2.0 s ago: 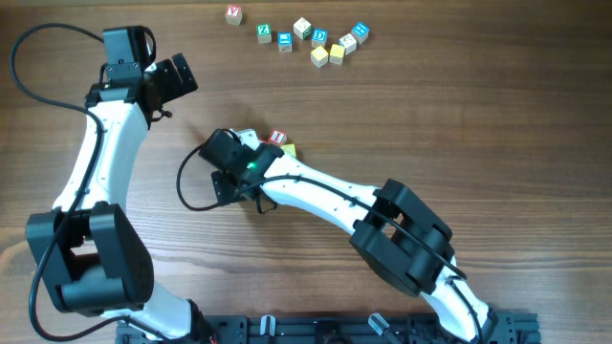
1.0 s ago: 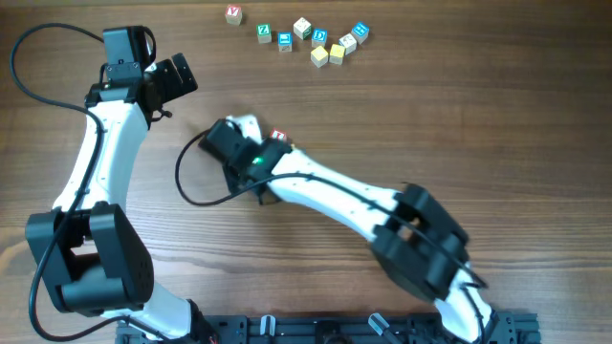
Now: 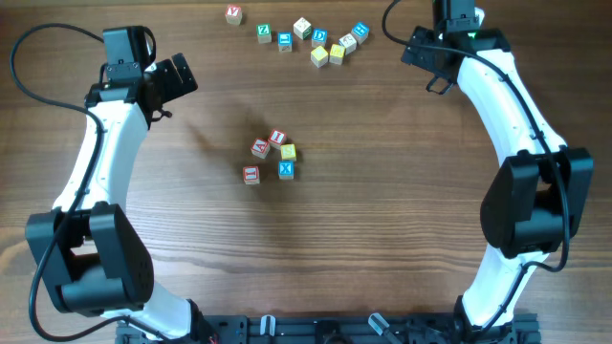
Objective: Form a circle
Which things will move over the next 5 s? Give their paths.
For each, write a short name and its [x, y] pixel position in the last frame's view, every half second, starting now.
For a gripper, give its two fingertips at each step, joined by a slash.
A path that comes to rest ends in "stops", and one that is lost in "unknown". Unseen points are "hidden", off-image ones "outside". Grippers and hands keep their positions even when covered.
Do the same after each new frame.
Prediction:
robot's left gripper: [142, 91]/[185, 74] [143, 91]/[186, 74] [199, 155]/[200, 155] [240, 181]/[256, 179] [241, 176]/[259, 174] [244, 177]/[260, 175] [240, 179]/[262, 177] [227, 174]/[252, 174] [235, 172]/[254, 172] [234, 169]/[251, 169] [242, 170]/[257, 170]

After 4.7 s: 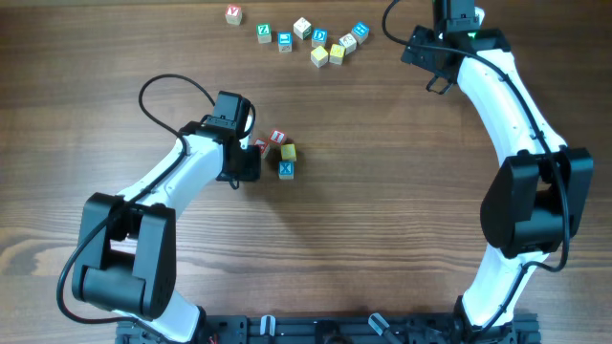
robot's left gripper: [238, 171]/[252, 171] [241, 169]/[259, 169] [245, 170]/[259, 171] [245, 171]/[259, 171] [248, 167]/[261, 167] [248, 167]/[261, 167] [248, 168]/[261, 168] [245, 166]/[265, 167] [242, 139]/[268, 139] [241, 163]/[265, 162] [243, 166]/[265, 165]

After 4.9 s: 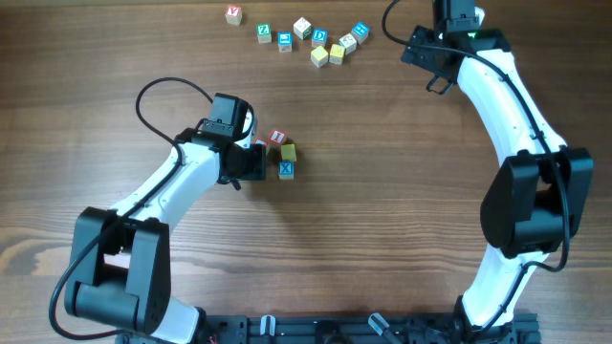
robot's left gripper: [243, 167]/[265, 167] [245, 166]/[263, 166] [247, 170]/[262, 170] [248, 167]/[264, 167] [248, 171]/[262, 171] [249, 171]/[262, 171] [249, 171]/[263, 171] [248, 171]/[265, 171] [250, 171]/[264, 170] [241, 172]/[265, 171] [240, 155]/[258, 153]

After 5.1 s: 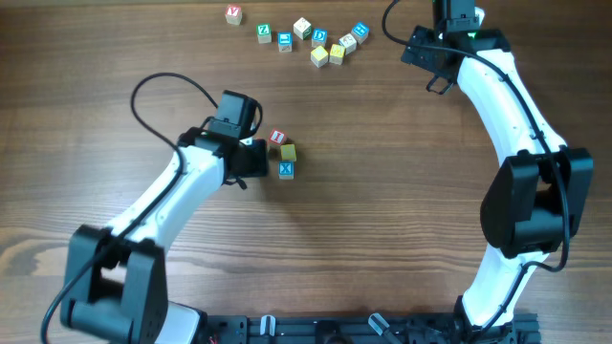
robot's left gripper: [244, 164]/[263, 162] [248, 164]/[268, 162] [245, 170]/[263, 169] [250, 171]/[263, 170] [252, 171]/[266, 171] [252, 169]/[266, 168] [253, 171]/[264, 170] [249, 172]/[267, 171] [224, 132]/[247, 127] [184, 116]/[198, 110] [146, 126]/[190, 104]

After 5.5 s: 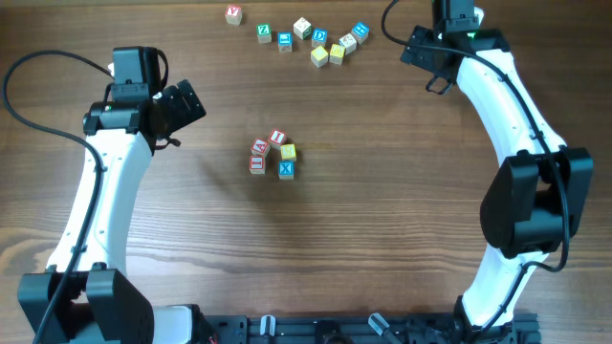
yellow letter block: [337, 54] [337, 54] [337, 54] [337, 54] [337, 54] [337, 54] [337, 54] hidden hidden [339, 75] [339, 76]
robot's right gripper: [416, 50]/[458, 67] [416, 50]/[458, 67] [416, 50]/[458, 67] [416, 50]/[458, 67] [416, 50]/[458, 67] [406, 29]/[411, 31] outside [330, 43]/[330, 43] [336, 59]/[336, 59] [352, 86]/[352, 86] [330, 56]/[365, 58]

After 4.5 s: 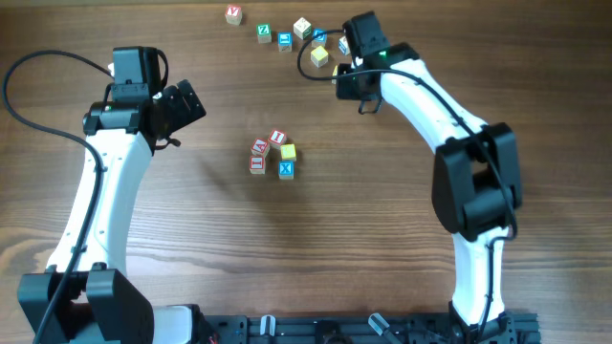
yellow letter block: [339, 75] [339, 76] hidden hidden hidden hidden hidden hidden [360, 107] [346, 133] hidden
robot's right gripper: [352, 86]/[352, 86] [330, 56]/[365, 58] [331, 75]/[358, 77] [333, 73]/[356, 74] [334, 76]/[350, 77] [332, 70]/[350, 70] [338, 73]/[348, 73] [349, 53]/[361, 52] [354, 102]/[366, 102] [338, 132]/[350, 132] [335, 144]/[346, 141]

